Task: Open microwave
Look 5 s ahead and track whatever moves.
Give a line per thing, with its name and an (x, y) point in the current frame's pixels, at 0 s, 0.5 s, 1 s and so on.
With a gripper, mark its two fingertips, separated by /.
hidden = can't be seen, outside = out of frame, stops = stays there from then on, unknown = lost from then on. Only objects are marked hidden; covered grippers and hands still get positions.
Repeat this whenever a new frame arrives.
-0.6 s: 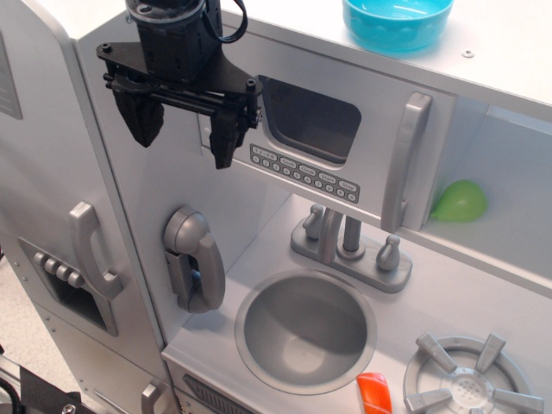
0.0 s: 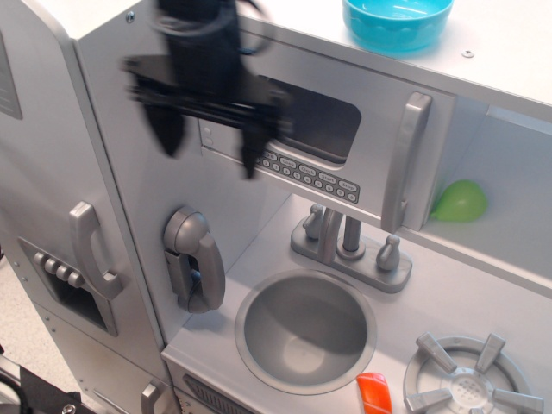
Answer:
gray microwave door: (311, 123) (311, 123) (311, 123) (311, 124) (308, 127) (294, 140) (293, 141) (293, 141) (293, 141) (288, 144) (247, 154)
black robot gripper: (171, 156)/(249, 178) (246, 151)/(325, 172) (321, 146)/(400, 165) (366, 158)/(423, 174) (373, 182)/(399, 191) (322, 201)/(348, 210) (336, 223)/(407, 245) (414, 220)/(498, 249) (459, 189)/(537, 218) (411, 166)/(492, 197) (322, 179)/(395, 215)

